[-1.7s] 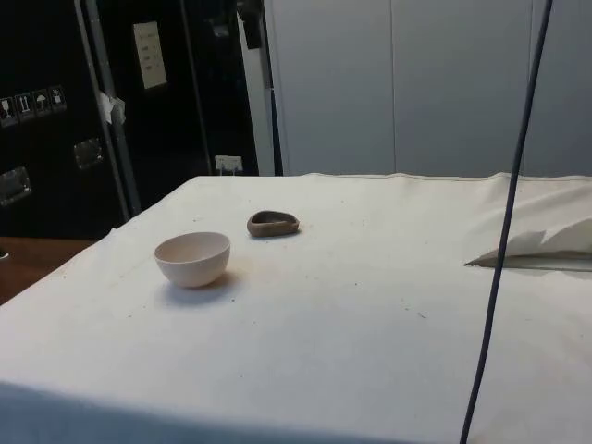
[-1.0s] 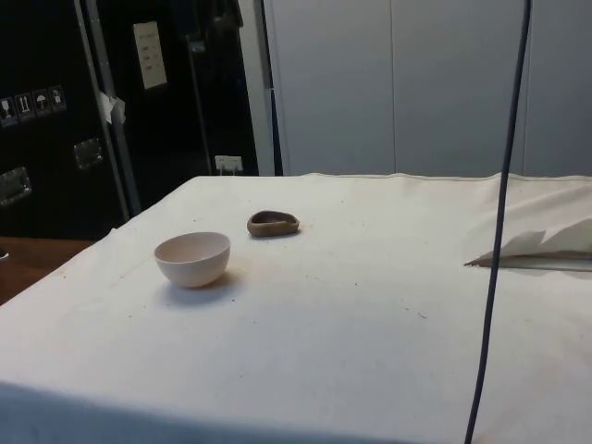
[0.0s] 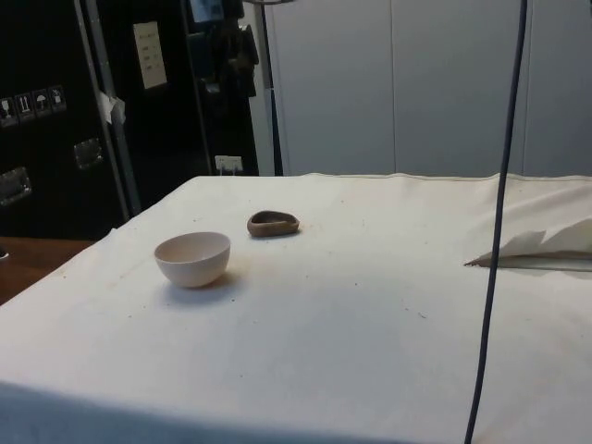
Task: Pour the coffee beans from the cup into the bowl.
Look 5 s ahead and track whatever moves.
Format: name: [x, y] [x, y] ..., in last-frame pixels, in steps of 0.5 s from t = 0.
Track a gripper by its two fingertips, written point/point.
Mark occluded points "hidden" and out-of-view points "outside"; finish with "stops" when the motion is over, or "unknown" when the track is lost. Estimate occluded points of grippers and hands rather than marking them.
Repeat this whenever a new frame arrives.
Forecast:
black two-finger gripper: [216, 104]/[248, 96] [222, 118]/[256, 108] [228, 132]/[265, 120] [230, 147]/[268, 133] [231, 159]/[270, 143] [231, 164]/[269, 147] [232, 166]/[271, 148] [237, 167]/[275, 150] [242, 169]/[279, 151] [249, 169]/[282, 151] [257, 169]/[286, 150]

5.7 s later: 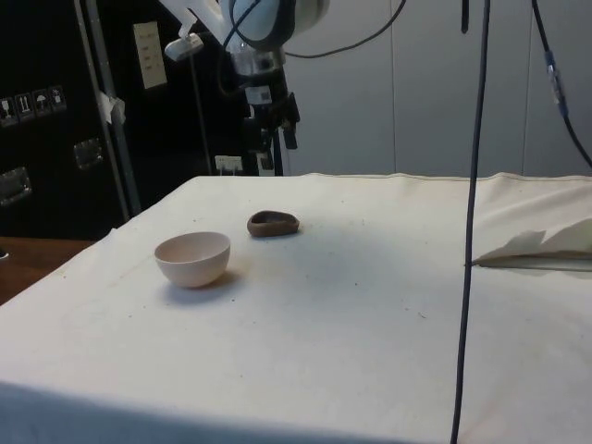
black two-finger gripper: [267, 168]/[291, 148] [268, 169]/[288, 149] [269, 169]/[285, 151] [270, 171]/[280, 154] [275, 177]/[274, 161] [277, 185]/[271, 169] [278, 193]/[268, 178] [278, 194]/[264, 180] [278, 195]/[260, 182] [278, 197]/[256, 184] [278, 199]/[251, 188]

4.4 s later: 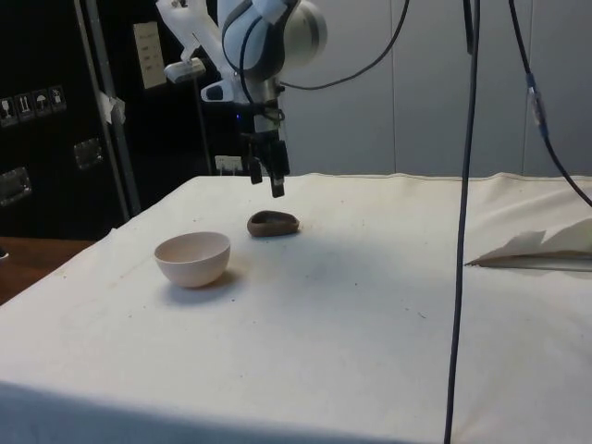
black two-finger gripper: [278, 196]/[257, 183] [278, 199]/[252, 187] [279, 201]/[249, 191] [270, 203]/[237, 192] [269, 205]/[233, 198] [268, 208]/[230, 203] [267, 210]/[227, 208] [268, 214]/[226, 213] [268, 217]/[225, 217] [258, 218]/[237, 221] [253, 215]/[240, 218]

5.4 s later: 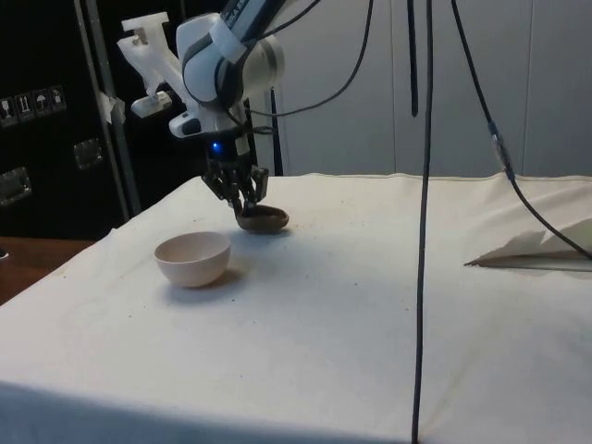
small brown ceramic cup: [262, 218] [260, 208] [258, 197] [255, 186] [247, 175] [239, 165] [233, 160] [227, 154] [221, 155] [215, 156] [210, 157]
black two-finger gripper: [251, 212]/[239, 215] [248, 202]/[237, 203] [245, 191]/[236, 192] [242, 181]/[234, 181] [234, 170]/[229, 169] [228, 160]/[224, 158] [223, 155]/[221, 153] [219, 150]/[218, 147] [215, 151]/[215, 147] [212, 152]/[212, 148] [208, 153]/[208, 149]

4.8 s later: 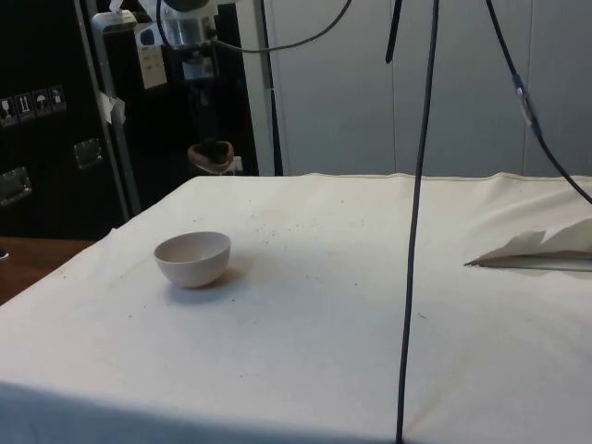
small brown ceramic cup: [211, 157] [209, 157] [204, 159] [197, 162] [195, 168] [198, 176] [204, 180] [206, 181] [206, 182] [202, 183] [198, 184]
black two-finger gripper: [209, 153]/[209, 149] [207, 153]/[208, 150] [202, 155]/[204, 151] [195, 157]/[198, 153] [193, 162]/[196, 158] [196, 171]/[199, 166] [202, 173]/[205, 168] [203, 174]/[206, 169] [203, 174]/[206, 169] [199, 175]/[203, 170] [195, 176]/[199, 170]

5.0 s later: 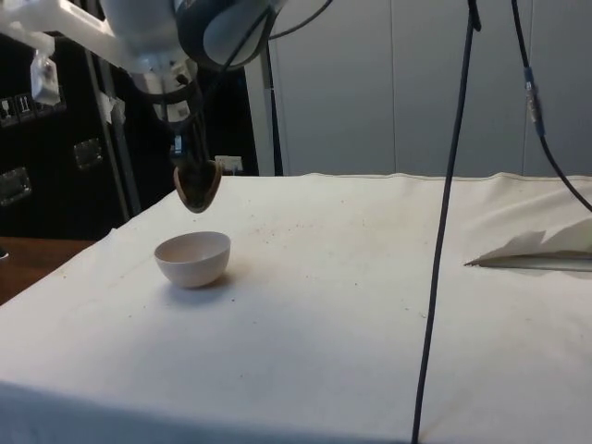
small brown ceramic cup: [198, 184] [195, 181] [191, 178] [185, 173] [182, 168] [178, 163] [176, 159] [177, 158] [178, 155] stops
black two-finger gripper: [195, 176]/[199, 170] [192, 172]/[196, 166] [189, 169]/[192, 164] [184, 165]/[188, 159] [180, 160]/[185, 154] [176, 155]/[181, 149] [174, 151]/[179, 145] [176, 149]/[179, 143] [177, 147]/[179, 140] [177, 145]/[179, 138] [177, 142]/[179, 135]

